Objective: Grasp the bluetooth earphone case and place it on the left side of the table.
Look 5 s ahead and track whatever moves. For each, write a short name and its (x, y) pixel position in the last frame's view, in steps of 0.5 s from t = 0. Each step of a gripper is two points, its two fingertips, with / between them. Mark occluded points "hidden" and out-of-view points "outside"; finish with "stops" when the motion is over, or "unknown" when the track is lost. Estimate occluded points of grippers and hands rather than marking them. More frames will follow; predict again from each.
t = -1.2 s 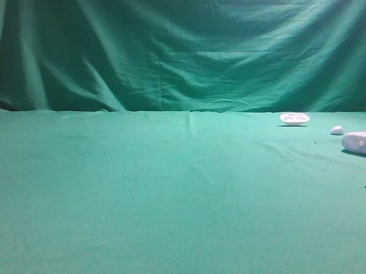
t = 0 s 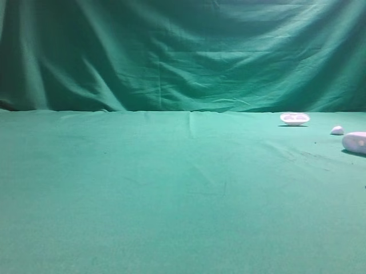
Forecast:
white earphone case: (361, 143) (361, 143) (361, 143) (361, 143) (361, 143) (361, 140) (333, 111) (175, 30) (59, 102) (25, 137) (23, 138)
black robot gripper: outside outside outside outside outside (348, 145)/(365, 140) (325, 116)/(344, 112) (164, 31)/(197, 35) (45, 106)/(82, 107) (4, 114)/(53, 112) outside

